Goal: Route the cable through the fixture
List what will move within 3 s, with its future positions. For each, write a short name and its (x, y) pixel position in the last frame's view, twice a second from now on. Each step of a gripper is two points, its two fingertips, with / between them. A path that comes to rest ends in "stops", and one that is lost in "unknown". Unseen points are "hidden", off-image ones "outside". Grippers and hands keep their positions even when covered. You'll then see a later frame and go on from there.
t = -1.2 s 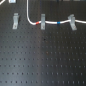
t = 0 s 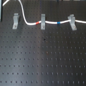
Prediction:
white cable with colored bands: (37, 23) (38, 23) (39, 23) (39, 22) (40, 22) (40, 22) (41, 21)
robot gripper: outside outside (13, 11)/(15, 10) (13, 15)/(14, 14) (11, 15)/(13, 14) (11, 15)/(13, 15) (10, 16)/(12, 16)

